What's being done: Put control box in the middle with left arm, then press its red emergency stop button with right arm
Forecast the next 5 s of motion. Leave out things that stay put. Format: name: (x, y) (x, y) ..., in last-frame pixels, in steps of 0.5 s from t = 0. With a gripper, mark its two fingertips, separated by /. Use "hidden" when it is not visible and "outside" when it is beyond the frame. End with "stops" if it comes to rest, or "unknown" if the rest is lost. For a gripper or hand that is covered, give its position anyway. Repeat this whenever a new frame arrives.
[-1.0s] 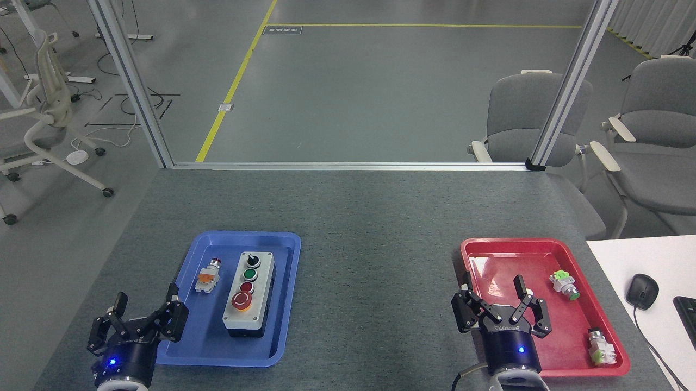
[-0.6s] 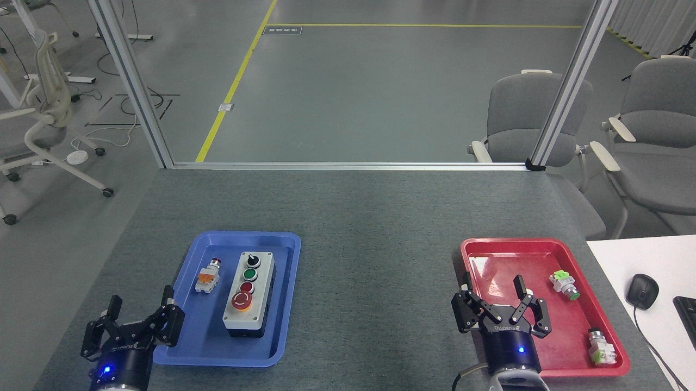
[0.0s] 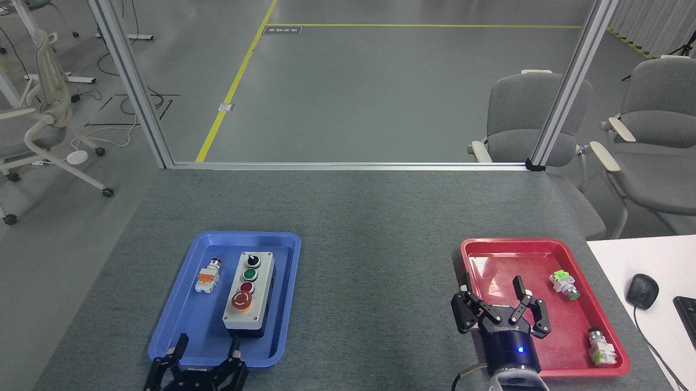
grey control box with buttons: (249, 293) (249, 293) (251, 289) (251, 288) (246, 273) (269, 258) (354, 280) (391, 295) (392, 300) (388, 303) (382, 306)
robot's left gripper: (187, 334)/(235, 335) (222, 326)/(265, 325) (223, 315)/(265, 314) (222, 307)/(263, 306) (245, 290)/(245, 290) (261, 256)/(261, 256) (371, 298)/(371, 298) (385, 306)/(385, 306) (366, 301)/(401, 322) (357, 298)/(395, 321) (267, 312)/(306, 335)
robot's right gripper: (512, 275)/(466, 273) (512, 275)/(466, 273) (511, 275)/(465, 273) (511, 275)/(465, 273) (512, 275)/(465, 273) (513, 274)/(466, 272) (511, 275)/(464, 272) (510, 275)/(464, 273) (502, 276)/(457, 274) (482, 273)/(444, 273) (423, 272)/(423, 272)

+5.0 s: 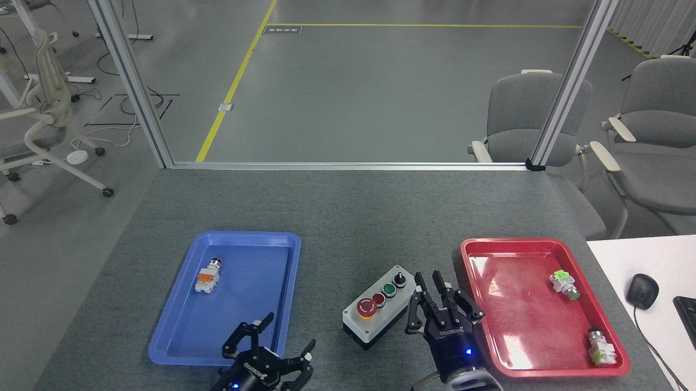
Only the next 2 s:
robot's left gripper: (271, 313)/(310, 336) (106, 260)/(153, 254) (101, 251)/(145, 236) (129, 247)/(171, 233) (156, 273)/(198, 262)
robot's right gripper: (424, 272)/(424, 272) (383, 288)/(383, 288) (363, 305)/(363, 305) (379, 293)/(366, 297) (441, 272)/(398, 274)

